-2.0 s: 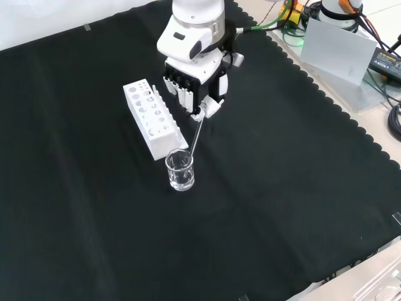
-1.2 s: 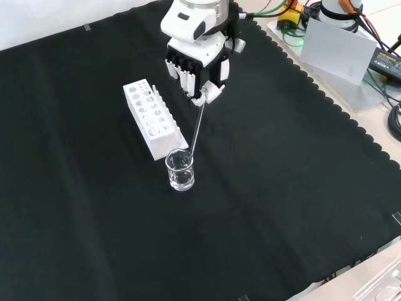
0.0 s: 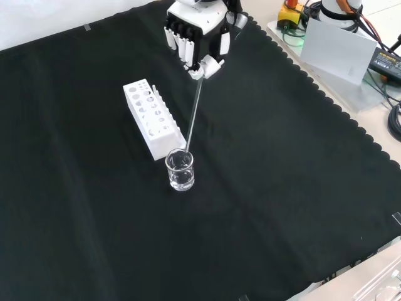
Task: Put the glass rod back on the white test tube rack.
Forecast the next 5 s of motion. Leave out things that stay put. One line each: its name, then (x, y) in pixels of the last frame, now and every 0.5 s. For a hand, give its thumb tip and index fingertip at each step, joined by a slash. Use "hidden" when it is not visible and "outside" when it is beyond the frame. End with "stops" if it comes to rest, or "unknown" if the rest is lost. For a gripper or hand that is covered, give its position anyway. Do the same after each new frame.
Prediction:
glass rod: (195, 110) (194, 98) (185, 85) (179, 76) (174, 74) (172, 72) (169, 75) (168, 75) (167, 80) stops
five-fingered robot hand: (205, 74)/(197, 77) (204, 59)/(196, 61) (195, 48)/(187, 49) (189, 40)/(180, 41) (183, 39)/(175, 40) (181, 37)/(173, 38) (178, 40)/(170, 41) (176, 41)/(167, 41) (175, 47)/(166, 48) stops

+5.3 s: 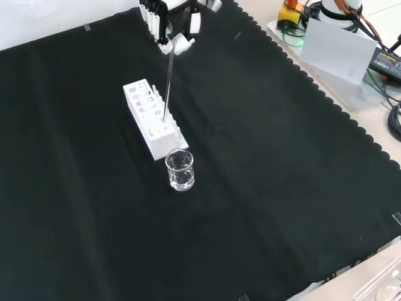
glass rod: (169, 82) (169, 79) (169, 80) (169, 81) (169, 81) (168, 82) (168, 85) (169, 93) (169, 101) (169, 104) (169, 108)
five-fingered robot hand: (176, 50)/(168, 51) (177, 47)/(168, 48) (177, 48)/(168, 50) (175, 50)/(167, 51) (175, 50)/(167, 51) (174, 51)/(166, 52) (175, 54)/(166, 55) (176, 63)/(168, 65) (175, 73)/(167, 76) (175, 77)/(167, 80) (175, 82)/(168, 85)

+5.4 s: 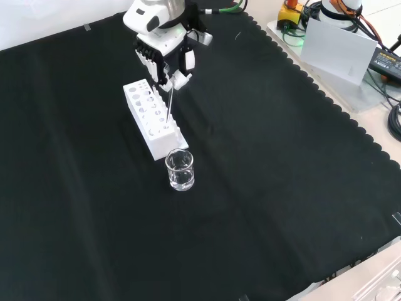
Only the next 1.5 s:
five-fingered robot hand: (175, 85)/(168, 88) (172, 87)/(159, 90) (177, 84)/(150, 91) (175, 80)/(146, 86)

